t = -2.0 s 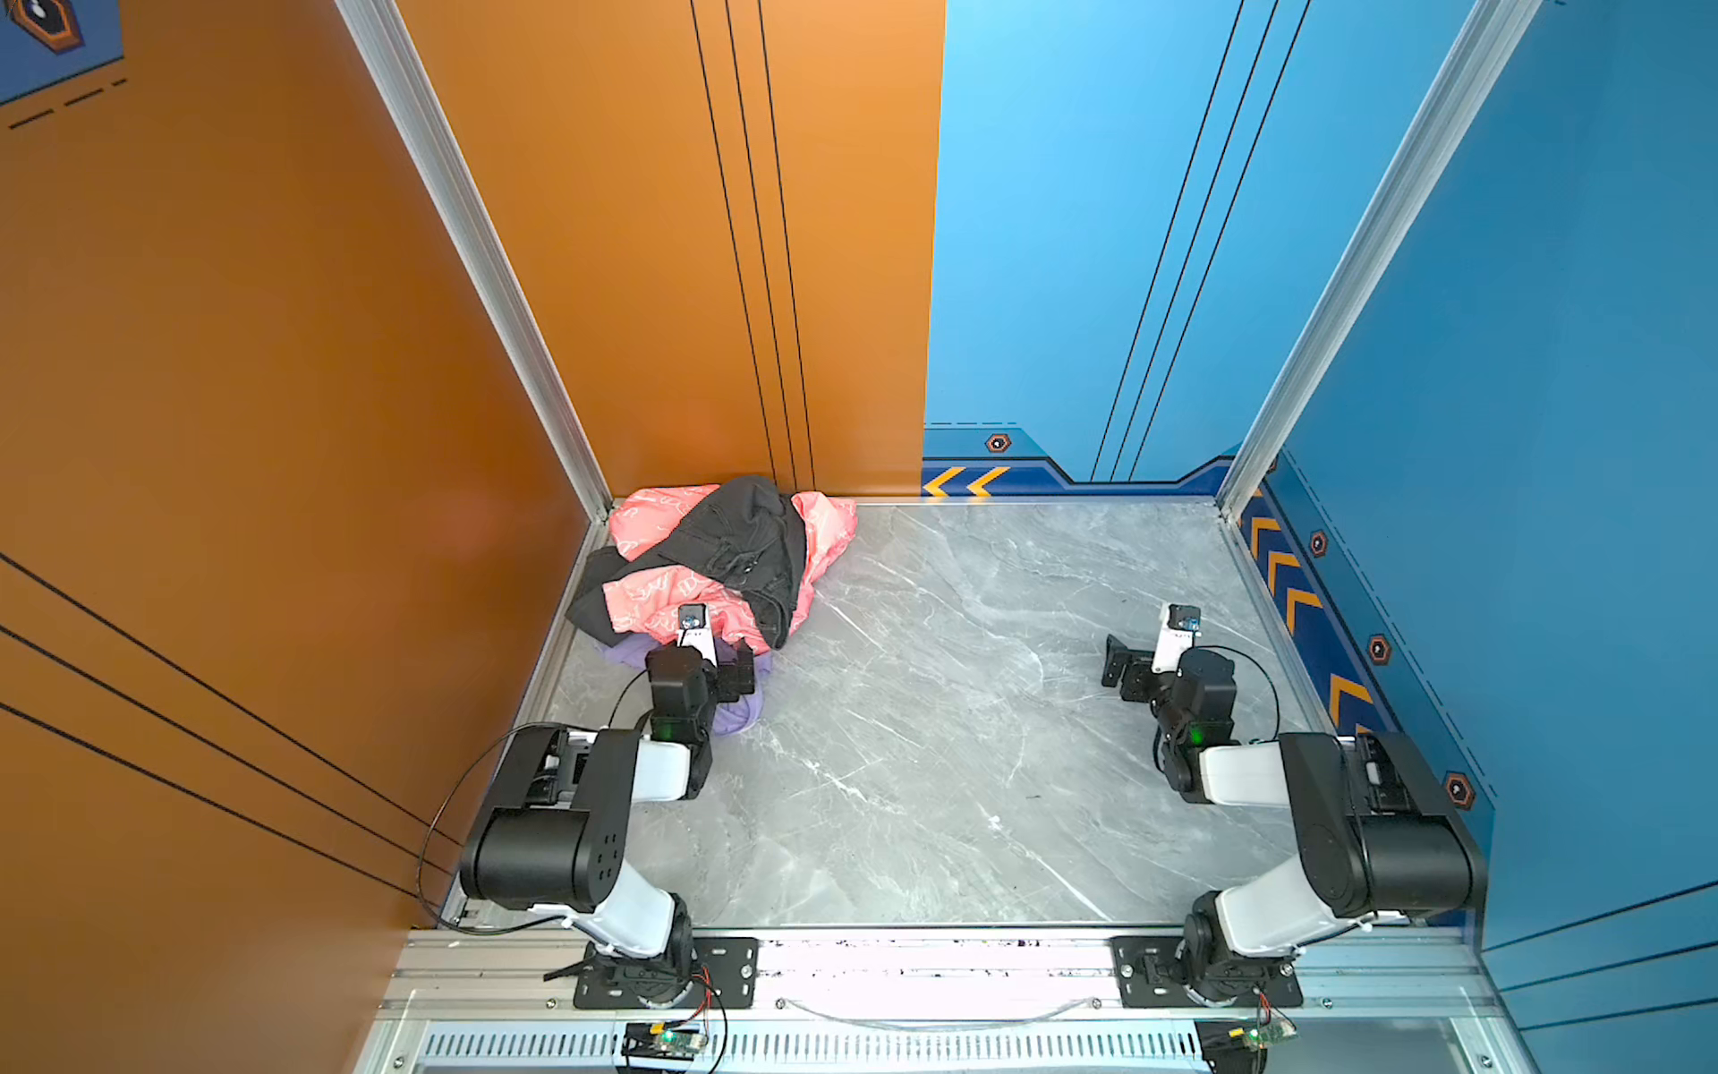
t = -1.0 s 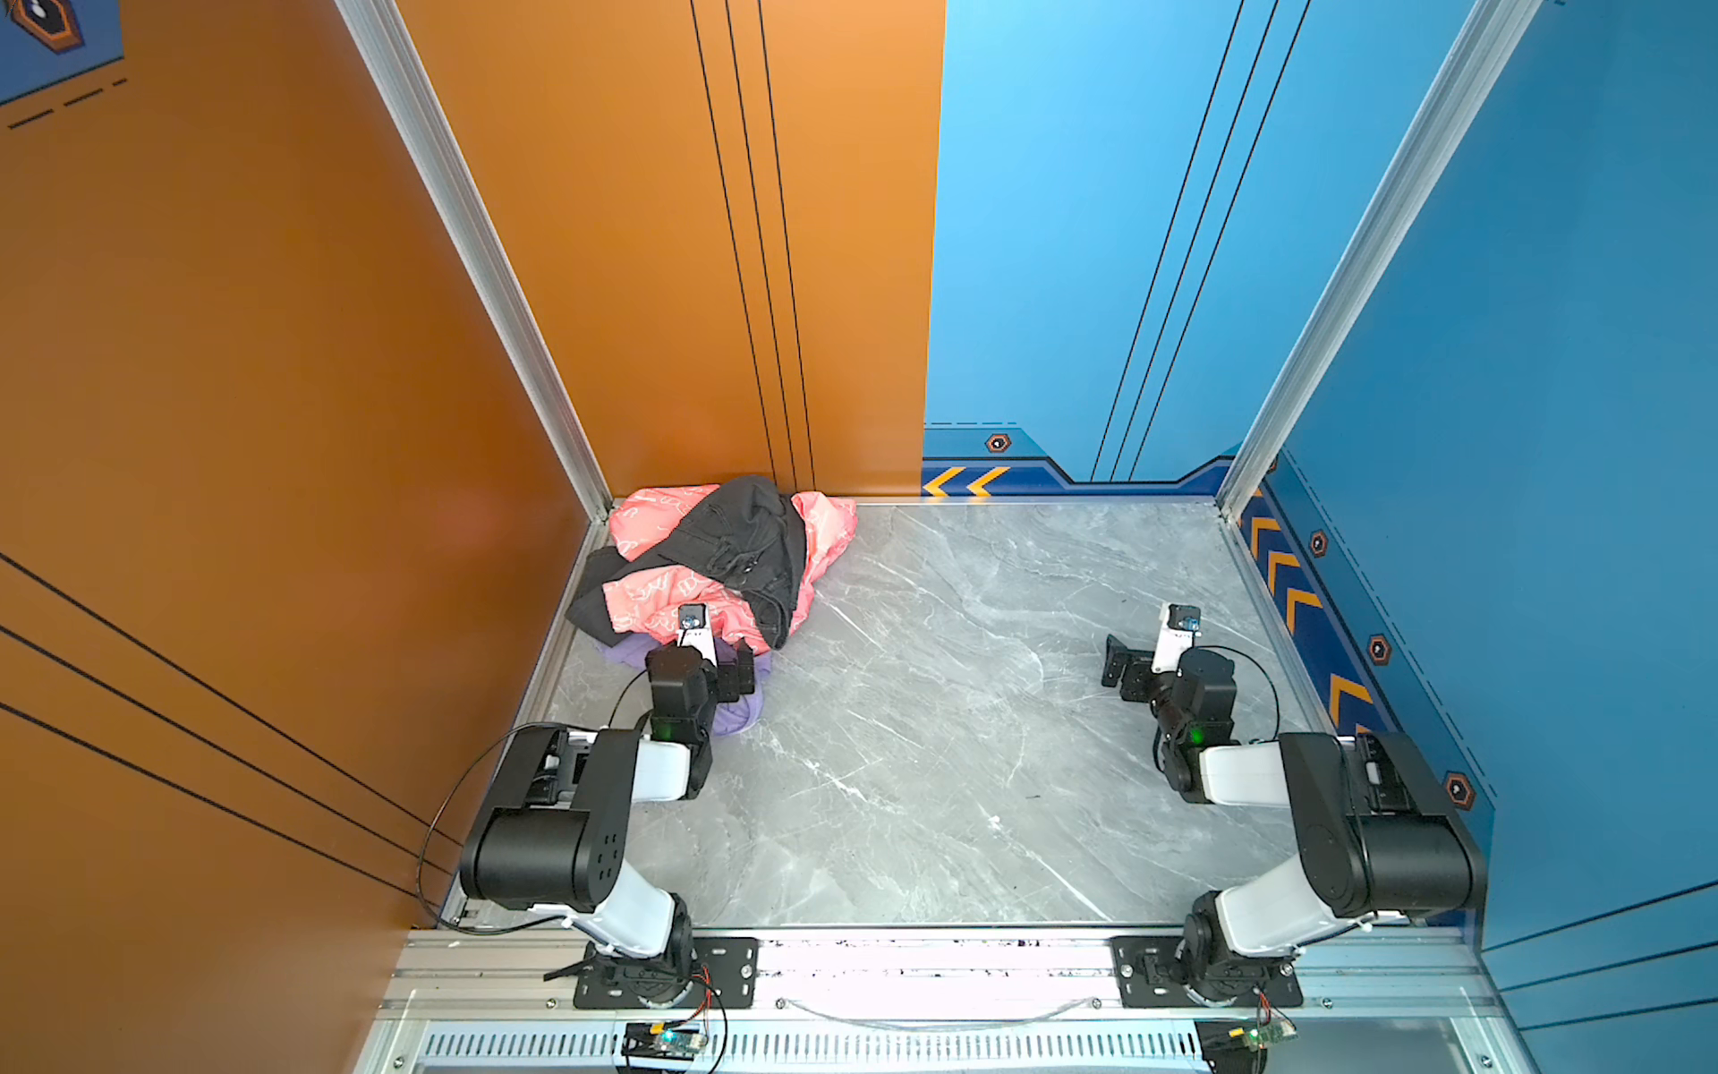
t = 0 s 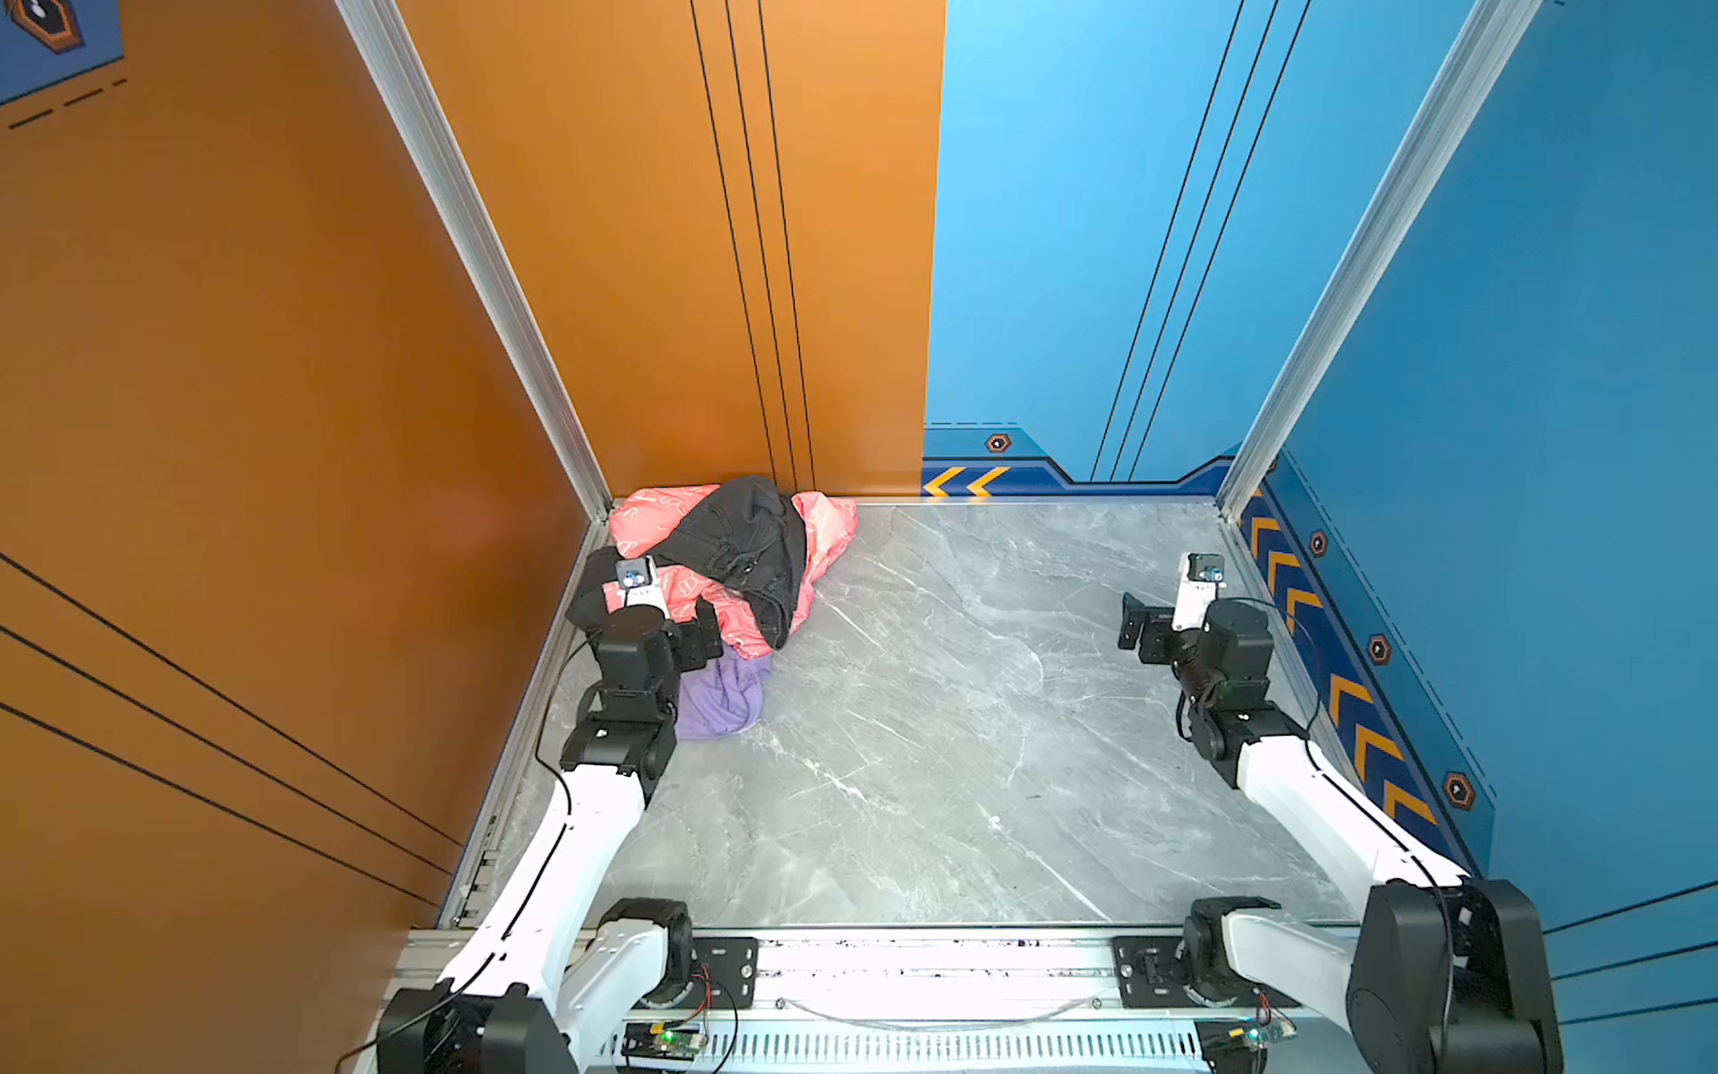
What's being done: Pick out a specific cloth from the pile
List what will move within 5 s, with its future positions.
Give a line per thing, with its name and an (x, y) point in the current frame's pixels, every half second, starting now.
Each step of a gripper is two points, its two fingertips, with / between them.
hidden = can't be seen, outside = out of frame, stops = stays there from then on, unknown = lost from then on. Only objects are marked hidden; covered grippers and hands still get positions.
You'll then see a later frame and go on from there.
purple cloth: (703, 682) (703, 682) (703, 682) (703, 682) (703, 682) (708, 670) (711, 658) (711, 634) (706, 623) (724, 565) (818, 521)
pink cloth: (719, 569) (719, 569) (719, 569) (719, 569) (719, 569) (727, 566) (735, 567) (757, 561) (768, 585) (741, 608) (727, 619)
black cloth: (714, 558) (714, 558) (714, 558) (714, 558) (714, 558) (717, 564) (719, 575) (717, 583) (717, 607) (706, 654) (708, 648)
robot's left gripper: (624, 615)/(700, 602) (631, 702)/(700, 671) (663, 728)/(710, 697) (696, 709)/(721, 692) (714, 711)/(716, 710) (715, 647)/(717, 646) (695, 607)/(697, 606) (674, 533)/(676, 532) (660, 452)/(662, 452) (692, 330)/(694, 330) (847, 264)/(849, 265)
robot's right gripper: (1127, 598)/(1199, 600) (1101, 617)/(1170, 615) (1018, 605)/(1081, 586) (971, 610)/(1029, 583) (957, 621)/(1013, 591) (949, 608)/(1005, 575) (942, 601)/(997, 564) (942, 606)/(997, 568) (943, 607)/(998, 567) (943, 589)/(999, 549) (1011, 508)/(1080, 486)

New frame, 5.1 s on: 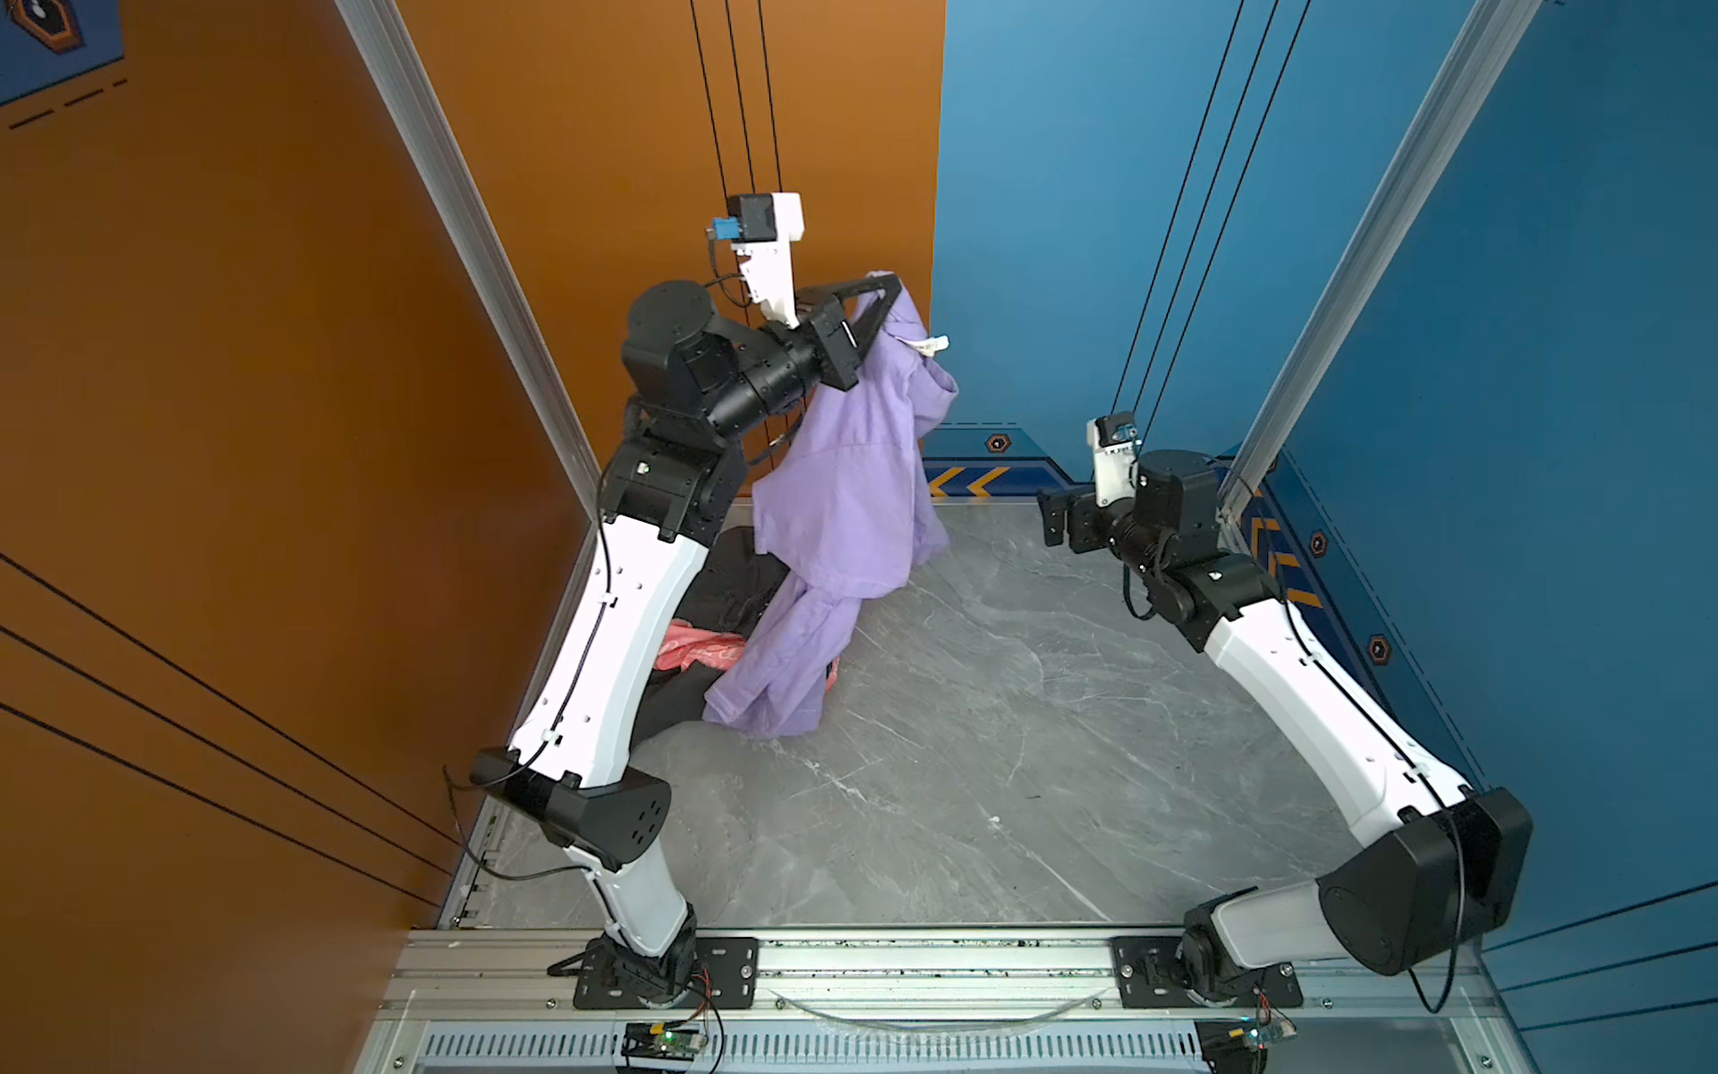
purple cloth: (840, 513) (996, 642) (994, 660) (993, 663) (993, 663) (993, 663) (1012, 601) (1115, 521) (1145, 539) (1131, 588) (1135, 596)
robot's left gripper: (897, 283)/(899, 283) (1044, 460)/(1063, 465) (927, 474)/(994, 500) (781, 504)/(859, 516) (729, 515)/(809, 510) (730, 512)/(810, 507) (738, 500)/(816, 493) (754, 466)/(829, 458) stops
robot's right gripper: (1040, 492)/(1112, 476) (1149, 486)/(1230, 491) (1096, 511)/(1168, 509) (930, 671)/(973, 629) (891, 750)/(918, 702) (909, 721)/(910, 719) (1013, 519)/(1016, 517) (1206, 310)/(1210, 311) (1206, 385)/(1209, 385) (1144, 515)/(1196, 520) (1129, 489)/(1189, 501)

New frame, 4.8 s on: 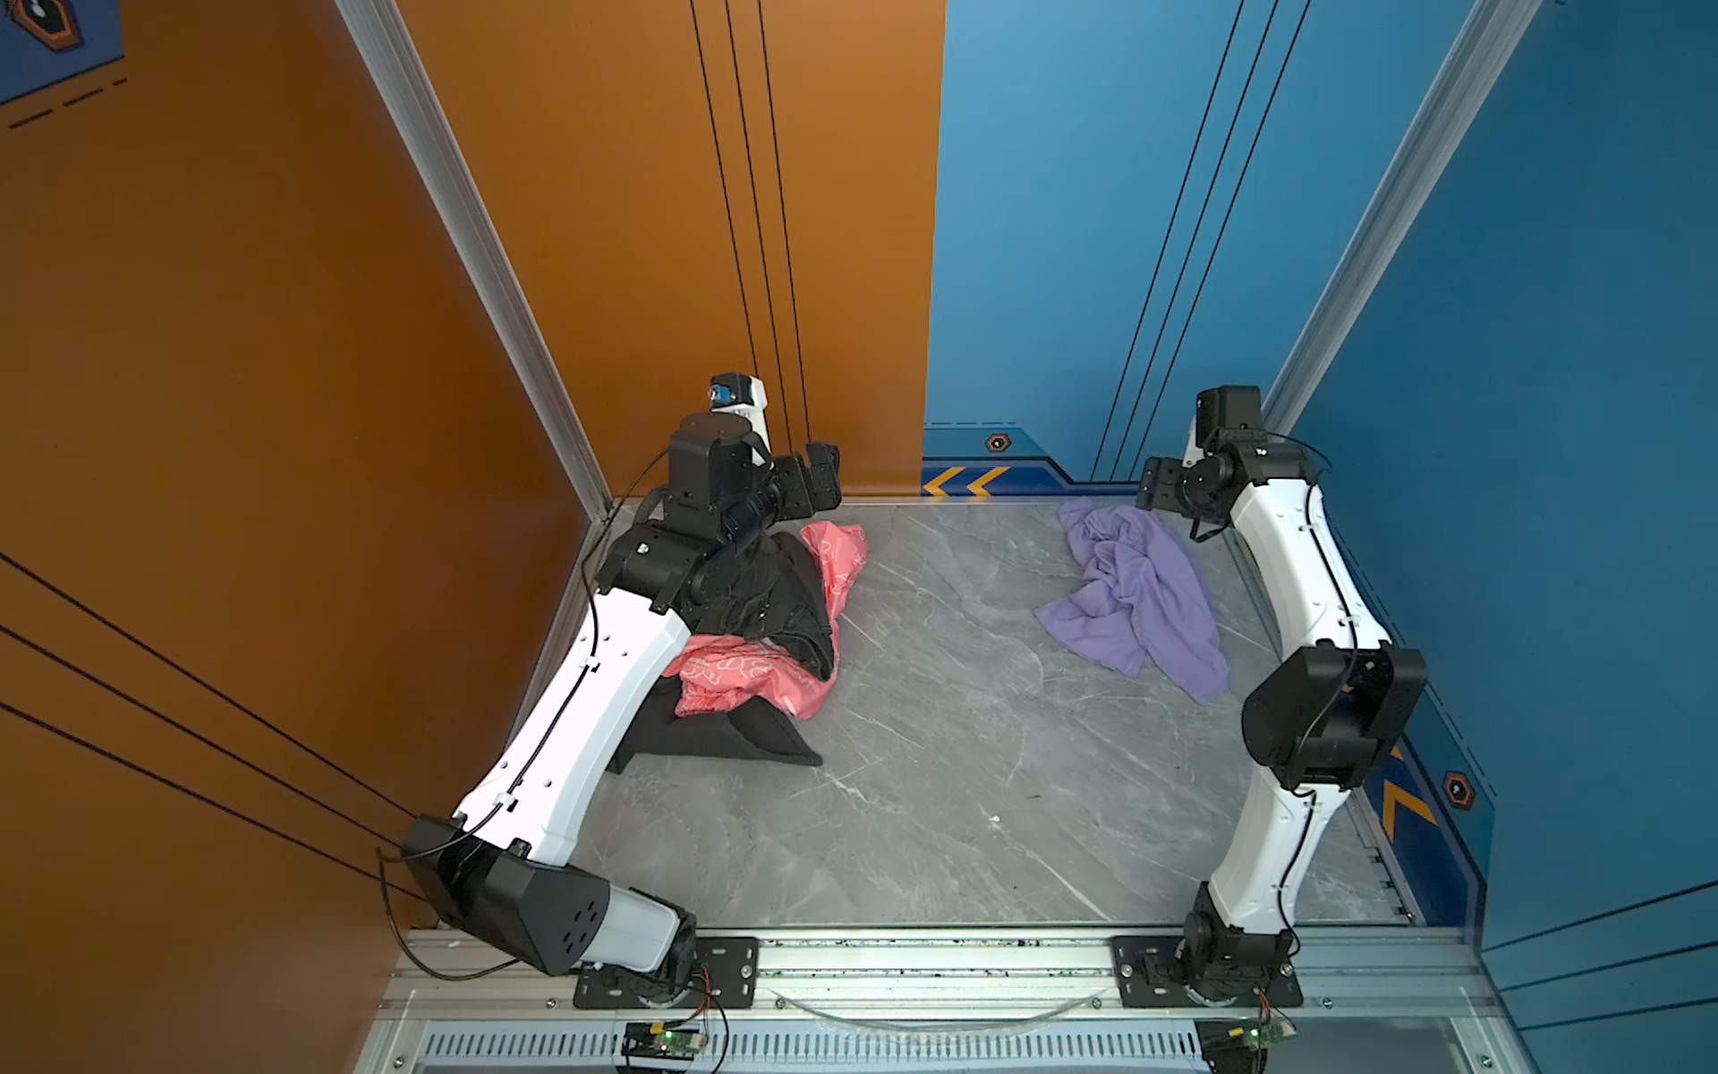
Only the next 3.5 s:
robot's left gripper: (762, 462)/(835, 452) (763, 468)/(836, 458) (751, 488)/(823, 477) (702, 528)/(776, 514) (653, 622)/(726, 606) (648, 670)/(718, 658) (668, 658)/(734, 654) (667, 649)/(732, 644)
robot's right gripper: (1145, 492)/(1205, 504) (1092, 524)/(1150, 535) (1068, 604)/(1126, 615) (1081, 567)/(1143, 579) (1140, 588)/(1209, 603) (1144, 646)/(1209, 664) (1111, 637)/(1175, 644) (1107, 640)/(1170, 644)

